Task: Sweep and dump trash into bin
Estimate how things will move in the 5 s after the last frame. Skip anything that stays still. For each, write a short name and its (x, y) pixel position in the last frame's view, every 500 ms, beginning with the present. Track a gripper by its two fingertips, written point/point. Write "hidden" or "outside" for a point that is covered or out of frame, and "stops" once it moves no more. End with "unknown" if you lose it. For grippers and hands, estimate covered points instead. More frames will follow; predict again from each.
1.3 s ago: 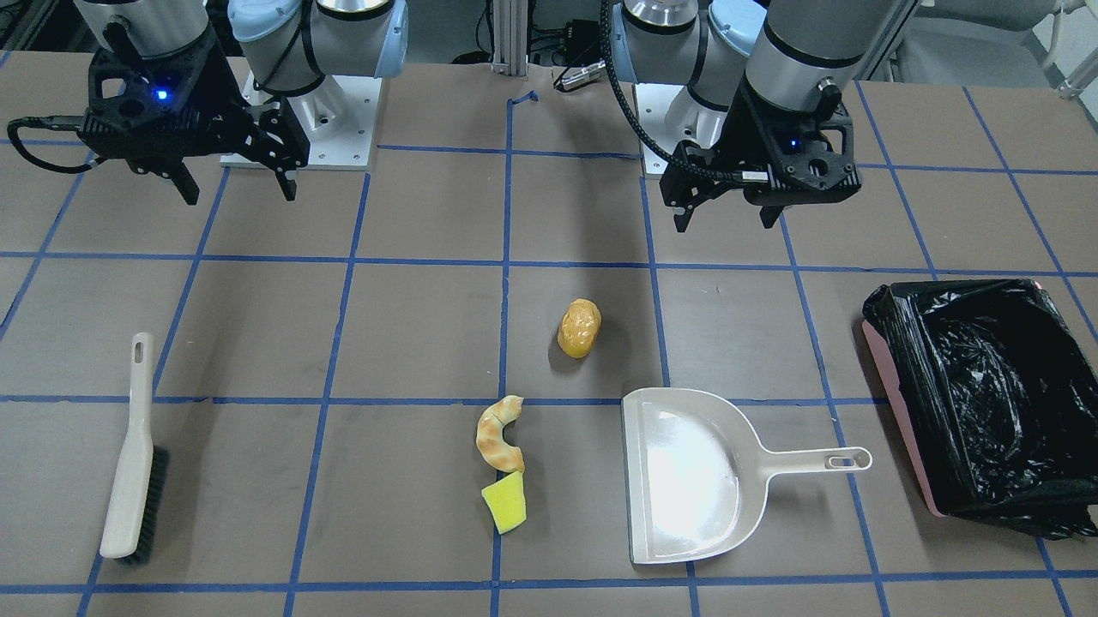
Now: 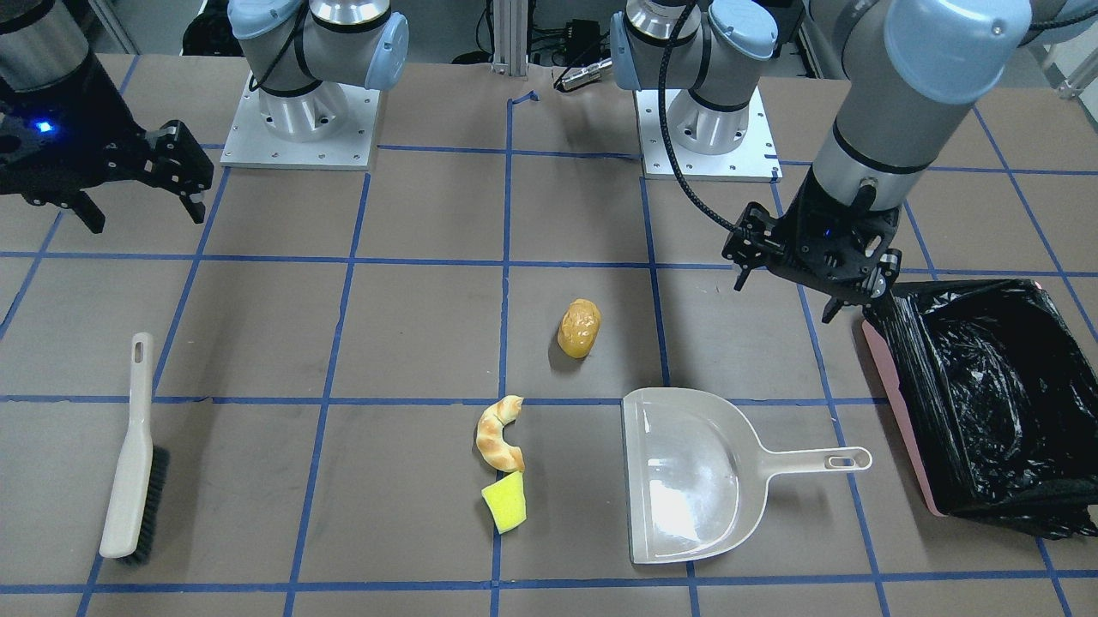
white hand brush: (134, 461) (134, 461) (134, 461) (134, 461) (134, 461) (134, 461) (137, 462) (139, 463) (142, 464) (247, 456) (349, 445)
robot's left gripper: (820, 318)/(741, 289) (852, 399)/(789, 351) (815, 455)/(779, 397) (804, 484)/(772, 421) (797, 491)/(774, 426) (786, 492)/(766, 429) (778, 491)/(758, 429) (774, 489)/(757, 436) (764, 473)/(758, 456) (761, 466)/(759, 460) (754, 460)/(752, 454)
robot's right gripper: (198, 221)/(105, 229) (128, 287)/(37, 304) (131, 354)/(49, 368) (156, 370)/(84, 378) (179, 362)/(115, 371) (172, 366)/(122, 373) (161, 368)/(134, 372) (147, 362)/(127, 364) (162, 364)/(141, 366) (268, 366)/(247, 366) (378, 347)/(360, 347)

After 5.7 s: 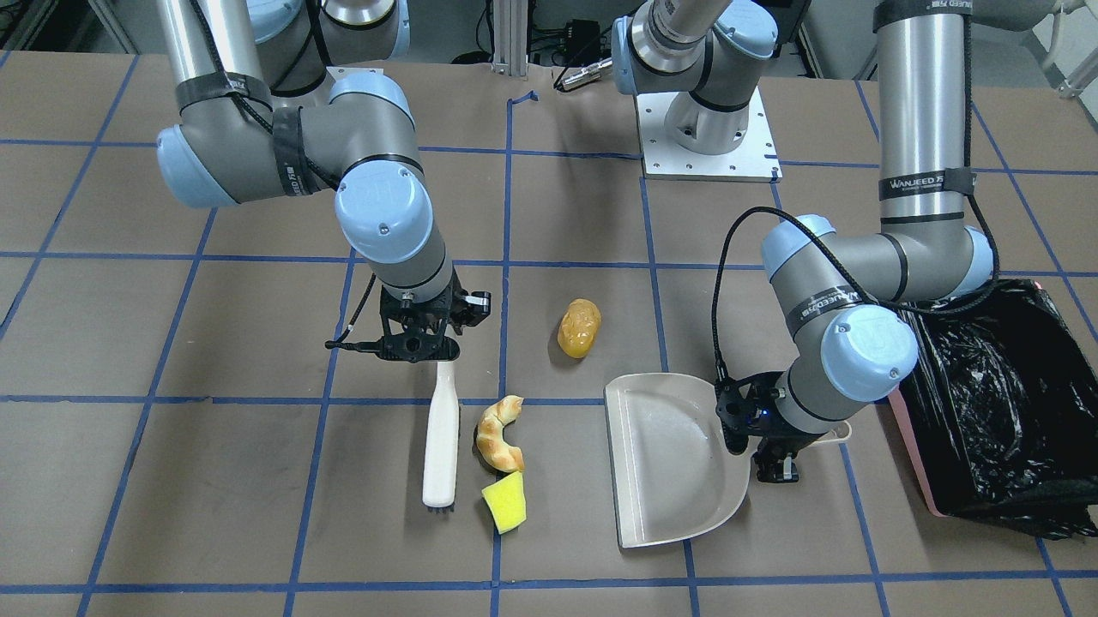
white hand brush: (443, 427) (502, 430) (562, 432) (622, 426) (641, 409) (588, 390) (535, 371) (533, 341) (539, 309) (567, 300) (597, 303)
white dustpan: (697, 456) (697, 456) (697, 456) (697, 456) (698, 441) (701, 403) (705, 365) (704, 353) stops
orange-brown potato: (580, 327) hidden hidden hidden (580, 327) (580, 327) (580, 327) (580, 327) (580, 327) (598, 332) (626, 347)
curved croissant: (498, 434) (541, 436) (584, 438) (637, 430) (677, 407) (682, 373) (686, 339) (684, 327) (682, 318) stops
yellow sponge piece: (504, 502) (554, 508) (604, 513) (656, 508) (690, 484) (692, 445) (693, 406) (692, 394) (692, 385) stops
robot's left gripper: (746, 454)/(745, 448) (746, 453)/(745, 447) (745, 453)/(743, 447) (745, 453)/(743, 447) (745, 453)/(744, 447) (756, 432)/(755, 426) (752, 375)/(751, 369) (745, 347)/(744, 342) stops
robot's right gripper: (457, 328)/(439, 328) (492, 337)/(474, 337) (568, 339)/(550, 338) (649, 335)/(632, 334) (672, 317)/(653, 315) (623, 314)/(604, 311) (570, 286)/(552, 281) (544, 235)/(527, 230) (564, 222)/(549, 218) (590, 226)/(574, 222) (645, 228)/(629, 225)

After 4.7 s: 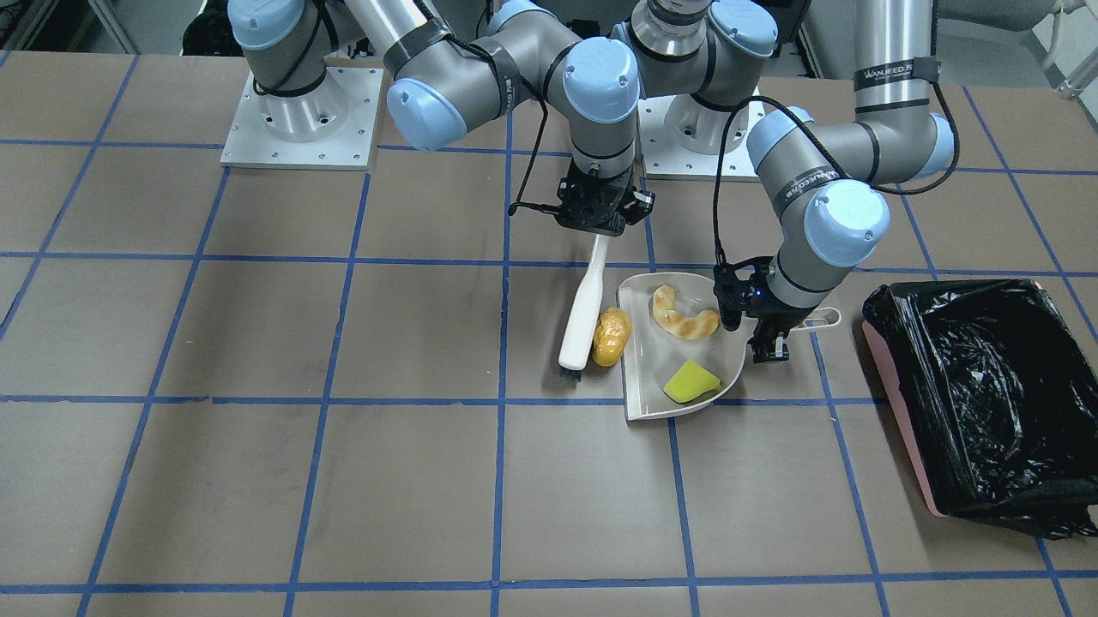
white hand brush: (587, 302) (605, 305) (624, 308) (558, 324) (464, 347) (330, 393) (203, 434) (150, 450) (122, 467) stops
white dustpan: (702, 341) (707, 346) (712, 352) (741, 366) (787, 379) (924, 350) (1047, 321) (1075, 290) (1088, 259) (1071, 298) (1050, 342)
orange-brown potato: (611, 336) (639, 357) (666, 379) (708, 397) (766, 410) (931, 380) (1076, 351) (1067, 350) (1029, 366) hidden hidden
curved croissant: (681, 315) (686, 320) (692, 325) (718, 337) (759, 347) (889, 320) (1005, 294) (1018, 292) (1009, 299) hidden hidden
yellow sponge piece: (691, 382) (700, 388) (708, 395) (748, 410) (791, 427) hidden hidden hidden (1095, 333) hidden hidden
robot's left gripper: (745, 345)/(744, 339) (749, 347)/(748, 342) (756, 353)/(755, 347) (770, 362)/(769, 357) (835, 374)/(832, 368) (985, 335)/(979, 329) (1070, 281)/(1064, 277) outside outside outside outside
robot's right gripper: (612, 229)/(596, 226) (670, 230)/(654, 227) (667, 233)/(651, 229) (615, 226)/(598, 222) (502, 251)/(484, 247) (371, 299)/(350, 296) (244, 327)/(223, 325) (174, 348)/(153, 348) (157, 366)/(136, 366) stops

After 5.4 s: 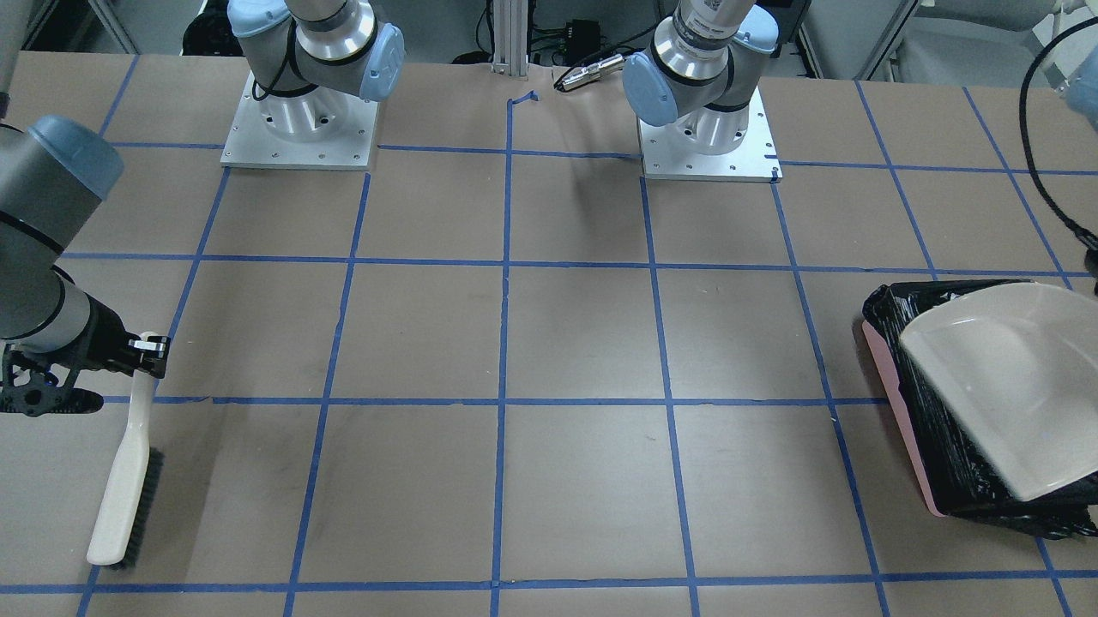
white dustpan: (1033, 381) (914, 417) (796, 454) (751, 477) (734, 489) (728, 489) (721, 490) stops
robot's left gripper: outside (944, 417)/(940, 410) (834, 459)/(831, 452) (804, 487)/(802, 480) (782, 500)/(780, 493) (775, 503)/(774, 492) (778, 512)/(774, 480) (785, 489)/(773, 457) (800, 428)/(769, 394) (822, 336)/(760, 307) (834, 278)/(759, 264)
robot's right gripper: (162, 371)/(142, 370) (163, 371)/(141, 370) (170, 370)/(134, 369) (165, 364)/(107, 362) (133, 316)/(53, 311) (181, 266)/(97, 259) (273, 244)/(187, 241) (324, 235)/(239, 233) (321, 224)/(234, 222) stops

